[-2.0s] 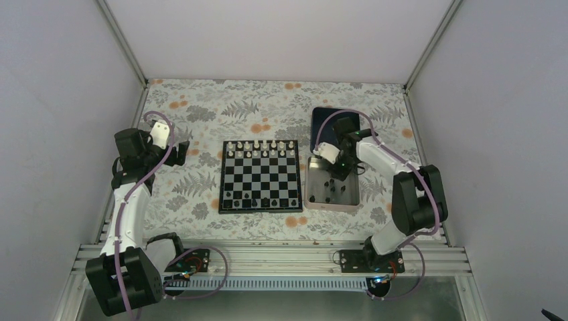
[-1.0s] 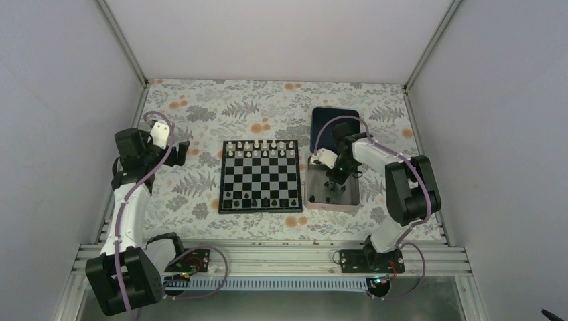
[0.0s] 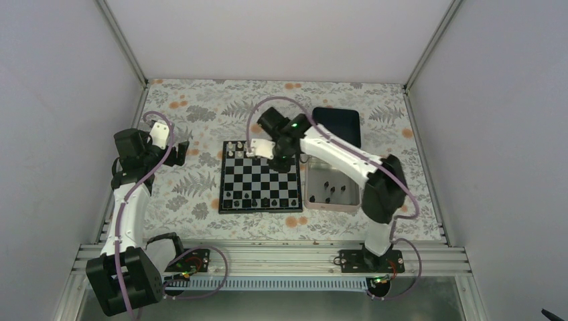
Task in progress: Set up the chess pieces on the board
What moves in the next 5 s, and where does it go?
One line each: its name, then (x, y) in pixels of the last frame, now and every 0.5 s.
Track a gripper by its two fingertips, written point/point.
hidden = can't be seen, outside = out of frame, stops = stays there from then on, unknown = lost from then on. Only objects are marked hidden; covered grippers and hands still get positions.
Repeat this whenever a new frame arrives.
robot's right gripper: (274, 165)/(274, 164) (259, 187)/(259, 186) (257, 194)/(256, 193) (256, 195)/(256, 194) (256, 196)/(256, 194) (260, 191)/(259, 182) (309, 165)/(313, 153) (329, 188)/(335, 178) (326, 186)/(330, 179) (326, 183)/(327, 182) (307, 157)/(307, 156)

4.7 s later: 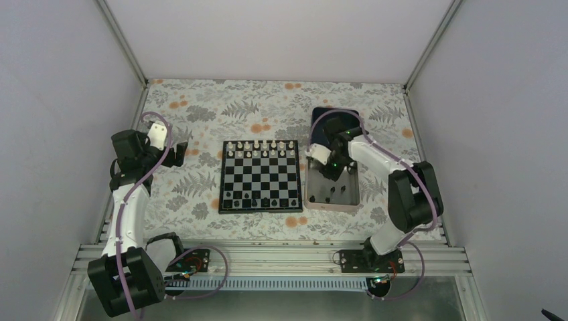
robot's right gripper: (325, 175)/(326, 175) (281, 165)/(282, 164) (267, 188)/(267, 187) (264, 193)/(264, 192) (265, 194)/(265, 193) (266, 194)/(266, 184) (318, 164)/(323, 152) (328, 192)/(334, 182) (332, 189)/(337, 181) (333, 189)/(337, 184) (333, 182)/(334, 181)

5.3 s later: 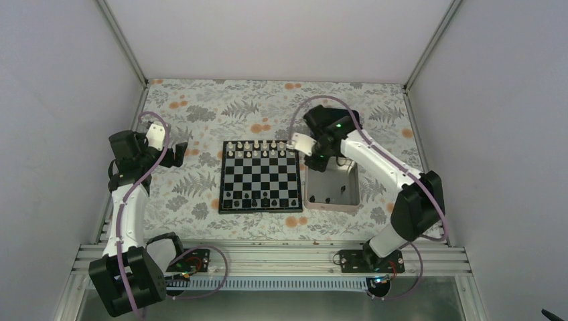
robot's right gripper: (309, 163)/(310, 162) (280, 182)/(280, 181) (275, 193)/(275, 192) (274, 193)/(274, 192) (275, 195)/(275, 188) (315, 160)/(320, 150) (342, 192)/(348, 183) (341, 190)/(346, 183) (342, 180)/(343, 179) (294, 166)/(295, 165) (282, 191)/(282, 189)

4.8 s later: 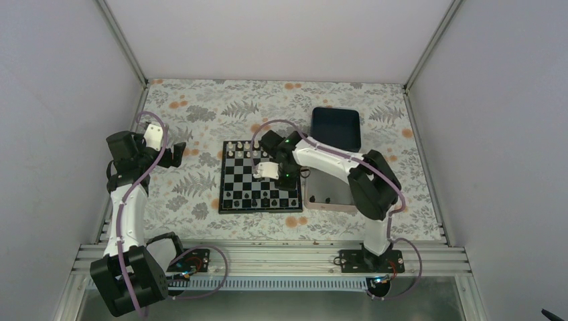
black chess piece: (312, 199) (312, 199) (312, 199) (312, 199) (312, 199) (312, 199) (312, 199) (312, 197) (312, 188) hidden (242, 204)
robot's right gripper: (283, 188)/(283, 187) (281, 192)/(281, 190) (281, 194)/(281, 191) (282, 195)/(282, 190) (295, 176)/(297, 168) (316, 191)/(320, 182) (313, 199)/(316, 190) (311, 199)/(313, 194) (315, 192)/(315, 190) (281, 175)/(281, 174) (244, 201)/(244, 199)

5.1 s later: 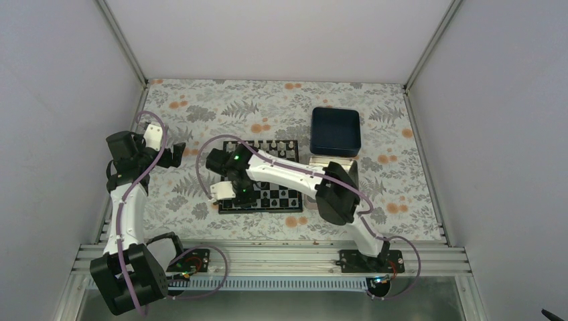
robot's right gripper: (243, 203)/(243, 201) (246, 203)/(246, 201) (248, 200)/(248, 197) (247, 200)/(247, 198) (246, 202)/(246, 199) (247, 203)/(246, 200) (247, 204)/(246, 195) (300, 163)/(304, 151) (340, 192)/(341, 192) (345, 209)/(346, 207) (352, 211)/(353, 210)

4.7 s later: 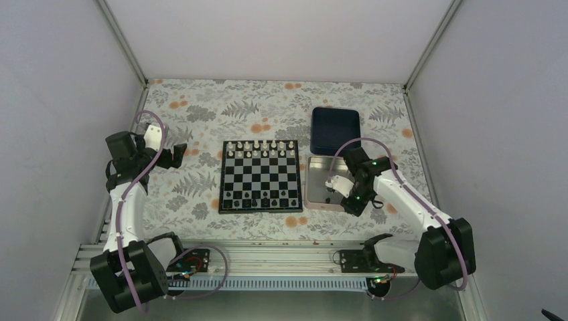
black chess pawn: (328, 200) (330, 194) (330, 177) hidden hidden hidden (372, 195) stops
pink metal tin: (333, 183) (332, 176) (328, 161) (326, 155) (326, 156) (331, 167) (348, 181) (358, 187) stops
dark blue box: (335, 131) (335, 130) (329, 116) (327, 110) stops
robot's right gripper: (347, 211)/(348, 210) (358, 203)/(359, 201) (359, 173)/(361, 172) (341, 159)/(342, 158) (323, 170)/(324, 168) (331, 186)/(332, 184) (375, 195)/(376, 194) (374, 187)/(379, 182) (370, 196)/(376, 190) (369, 198)/(374, 193) (372, 197)/(373, 196)

